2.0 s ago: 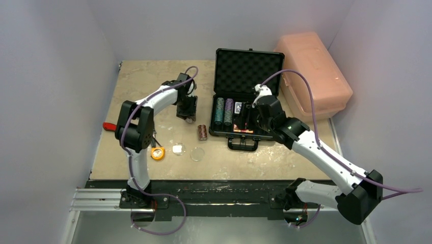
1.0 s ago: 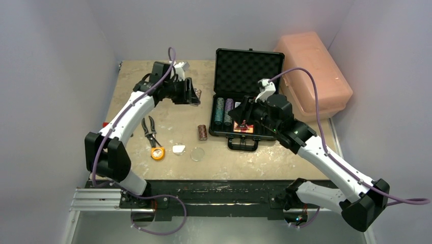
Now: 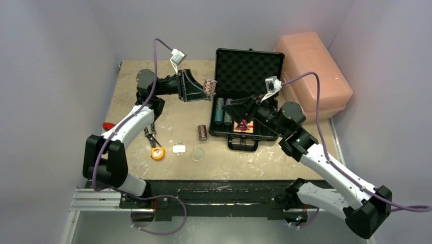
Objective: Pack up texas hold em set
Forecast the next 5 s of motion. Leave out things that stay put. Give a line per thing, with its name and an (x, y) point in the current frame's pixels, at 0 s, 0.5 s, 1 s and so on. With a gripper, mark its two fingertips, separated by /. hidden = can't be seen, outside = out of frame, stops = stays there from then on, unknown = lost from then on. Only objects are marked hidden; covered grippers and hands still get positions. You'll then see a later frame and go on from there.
orange patterned poker chip stack: (209, 88) (211, 93) (212, 94) (212, 94) (213, 94) (213, 94) (214, 96) (216, 98) hidden hidden hidden
robot's left gripper: (211, 96)/(210, 97) (213, 100)/(211, 102) (213, 101)/(211, 103) (213, 101)/(211, 103) (213, 101)/(212, 103) (214, 101)/(212, 103) (214, 102)/(212, 103) (213, 101)/(212, 103) (209, 99)/(213, 100) (195, 98)/(207, 98) (179, 95)/(195, 94)
robot's right gripper: (223, 106)/(231, 102) (218, 97)/(227, 92) (213, 94)/(221, 89) (208, 93)/(215, 90) (207, 91)/(213, 89) (207, 92)/(213, 90) (209, 93)/(214, 92) (211, 95)/(217, 94) (221, 94)/(228, 93) (241, 91)/(250, 92) (253, 101)/(262, 102)

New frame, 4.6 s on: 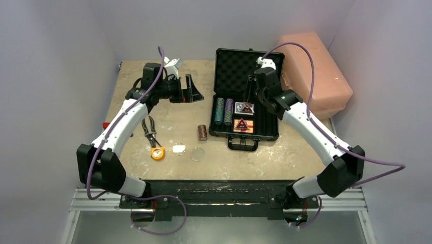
robot's left gripper: (190, 98)/(203, 98) (176, 96)/(193, 94) (164, 105)/(183, 105) (163, 105)/(180, 106) (163, 106)/(180, 106) (162, 105)/(179, 106) (162, 105)/(179, 106) (161, 105)/(179, 106) (159, 107)/(178, 107) (173, 121)/(190, 120) (187, 126)/(199, 124)
robot's right gripper: (245, 94)/(253, 95) (255, 104)/(263, 104) (257, 116)/(265, 116) (257, 121)/(265, 121) (256, 124)/(264, 124) (256, 124)/(264, 125) (254, 125)/(266, 126) (254, 121)/(270, 122) (247, 116)/(266, 118) (242, 119)/(261, 120) (243, 124)/(261, 126)

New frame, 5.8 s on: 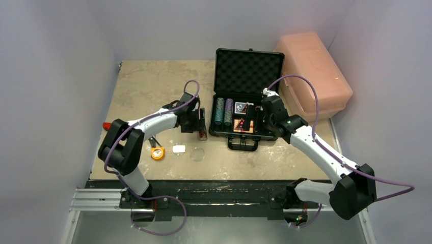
dark red poker chip stack: (203, 133) (203, 133) (203, 133) (202, 133) (199, 133) (198, 126) (199, 115) (201, 113) stops
robot's left gripper: (194, 132)/(205, 131) (197, 130)/(206, 129) (198, 129)/(206, 128) (199, 129)/(206, 129) (195, 131)/(201, 131) (192, 123)/(198, 123) (194, 110)/(201, 110) (197, 107)/(204, 108) (196, 106)/(203, 107) (199, 107)/(205, 108) (200, 106)/(206, 107)
robot's right gripper: (243, 126)/(261, 127) (242, 125)/(260, 127) (242, 126)/(260, 127) (242, 128)/(260, 129) (241, 127)/(258, 129) (237, 124)/(252, 124) (233, 121)/(246, 118) (225, 124)/(236, 117) (214, 123)/(224, 112) (203, 124)/(211, 112) (200, 119)/(208, 109)

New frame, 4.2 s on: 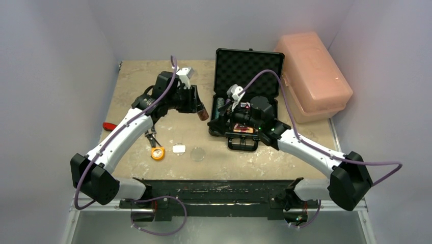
dark red poker chip stack: (202, 113) (203, 111) (203, 110) (204, 109) (205, 109) (207, 109) (214, 107) (229, 105) hidden hidden hidden
robot's left gripper: (198, 107)/(204, 108) (200, 106)/(205, 107) (201, 106)/(207, 107) (201, 106)/(207, 106) (201, 104)/(207, 105) (197, 102)/(211, 104) (187, 95)/(203, 97) (177, 92)/(194, 93) stops
robot's right gripper: (208, 124)/(217, 111) (200, 122)/(208, 111) (200, 116)/(208, 106) (201, 115)/(208, 106) (200, 113)/(206, 106) (202, 116)/(207, 110) (210, 115)/(217, 110) (226, 113)/(234, 110) (244, 104)/(252, 103) (253, 104)/(261, 104) (256, 105)/(264, 106)

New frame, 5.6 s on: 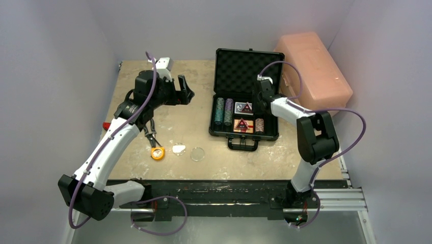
robot's left gripper: (177, 93)/(194, 93) (177, 93)/(194, 93) (177, 93)/(194, 94) (178, 93)/(194, 94) (178, 93)/(194, 94) (178, 93)/(194, 94) (178, 93)/(195, 94) (178, 93)/(194, 94) (175, 93)/(193, 94) (164, 94)/(185, 95) (156, 113)/(177, 110)
robot's right gripper: (255, 110)/(263, 110) (255, 111)/(262, 112) (255, 111)/(263, 112) (256, 112)/(264, 113) (257, 115)/(265, 115) (256, 115)/(263, 115) (253, 115)/(265, 115) (254, 110)/(268, 110) (254, 99)/(273, 101) (257, 95)/(277, 98) (254, 98)/(273, 101)

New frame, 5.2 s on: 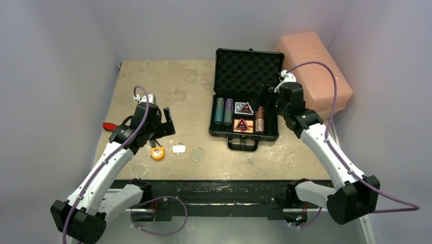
robot's left gripper: (153, 132)/(173, 128) (155, 146)/(175, 141) (162, 151)/(181, 149) (174, 152)/(192, 153) (189, 151)/(207, 156) (191, 151)/(208, 157) (192, 152)/(206, 157) (192, 153)/(206, 156) (194, 153)/(205, 155) (194, 154)/(205, 158) (198, 140)/(208, 147)
robot's right gripper: (250, 102)/(268, 105) (245, 107)/(262, 109) (236, 114)/(254, 113) (238, 118)/(255, 118) (244, 116)/(263, 116) (245, 115)/(264, 116) (245, 116)/(264, 117) (245, 117)/(264, 117) (245, 117)/(264, 118) (244, 118)/(262, 119) (240, 122)/(257, 121)

